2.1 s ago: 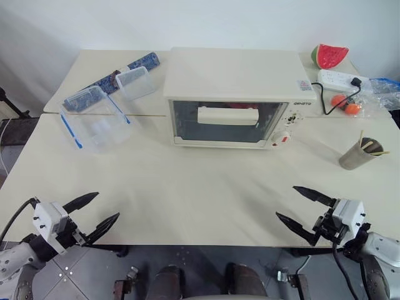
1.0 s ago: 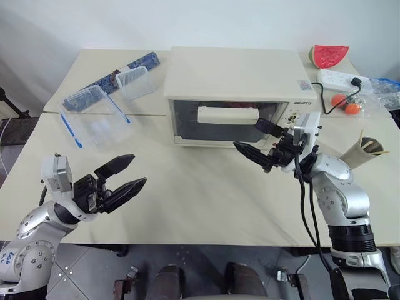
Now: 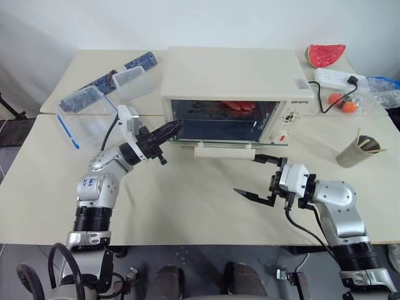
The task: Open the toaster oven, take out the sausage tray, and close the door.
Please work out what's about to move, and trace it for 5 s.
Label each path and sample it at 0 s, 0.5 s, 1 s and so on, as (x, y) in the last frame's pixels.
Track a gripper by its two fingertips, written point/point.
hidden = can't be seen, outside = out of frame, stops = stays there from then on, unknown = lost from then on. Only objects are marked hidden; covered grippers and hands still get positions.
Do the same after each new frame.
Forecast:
glass oven door with white handle: (223, 145) (216, 169) (212, 169) (211, 169) (209, 169) (208, 170) (208, 170) (212, 168) (212, 169) (216, 167) (215, 167)
metal baking tray: (221, 107) (218, 107) (213, 107) (211, 107) (209, 107) (208, 110) (207, 121) (215, 143) (218, 146) (215, 156) (213, 158)
red sausage: (231, 103) (228, 103) (222, 102) (220, 101) (219, 102) (217, 105) (216, 116) (224, 137) (226, 138) (223, 147) (218, 152)
red sausage: (240, 103) (238, 103) (232, 102) (230, 101) (228, 102) (226, 105) (226, 116) (234, 136) (236, 136) (233, 143) (228, 148)
red sausage: (248, 102) (245, 102) (239, 101) (237, 101) (235, 101) (234, 104) (233, 113) (239, 132) (241, 132) (237, 138) (232, 143)
left gripper: (182, 121)/(183, 124) (192, 169)/(193, 171) (161, 168)/(169, 180) (130, 166)/(147, 188) (134, 164)/(151, 186) (138, 158)/(154, 181) (142, 153)/(158, 175) (142, 161)/(156, 177) (164, 164)/(171, 169) (181, 163)/(183, 166) (186, 166)/(186, 168)
right gripper: (244, 156)/(233, 188) (311, 177)/(291, 203) (269, 131)/(257, 146) (222, 100)/(221, 104) (208, 107)/(207, 112) (202, 120)/(202, 123) (203, 137)/(203, 139) (212, 161)/(212, 164) (217, 164)/(218, 167) (217, 173)/(218, 176) (216, 176)/(217, 179)

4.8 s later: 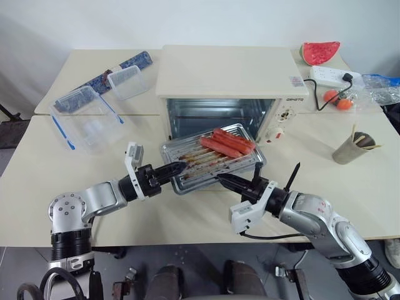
glass oven door with white handle: (216, 167) (215, 167) (216, 168) (216, 168) (214, 169) (215, 163) (219, 134) (222, 122) (225, 121) (230, 122) (234, 124)
metal baking tray: (213, 157) (212, 159) (170, 166) (130, 187) (107, 189) (96, 182) (108, 186) (147, 191) (201, 196) (225, 196) (230, 193)
red sausage: (221, 148) (215, 159) (171, 175) (131, 198) (110, 199) (103, 190) (112, 194) (146, 199) (193, 205) (216, 205) (222, 202)
red sausage: (231, 144) (225, 155) (182, 166) (142, 183) (120, 185) (109, 175) (121, 180) (160, 184) (212, 195) (235, 198) (239, 196)
red sausage: (234, 139) (229, 149) (186, 160) (144, 174) (121, 177) (108, 168) (122, 173) (162, 177) (220, 184) (247, 188) (252, 187)
left gripper: (186, 164)/(186, 166) (187, 169)/(186, 171) (152, 178)/(152, 182) (112, 209)/(114, 212) (95, 212)/(98, 215) (88, 205)/(91, 207) (96, 206)/(98, 209) (128, 205)/(129, 208) (175, 201)/(175, 203) (199, 196)/(199, 199) (205, 192)/(204, 195)
right gripper: (217, 175)/(217, 178) (216, 178)/(217, 181) (229, 166)/(224, 201) (276, 172)/(270, 185) (274, 180)/(274, 182) (266, 170)/(265, 172) (272, 138)/(271, 141) (276, 159)/(274, 165) (287, 190)/(281, 214) (295, 200)/(284, 234) (295, 202)/(283, 237)

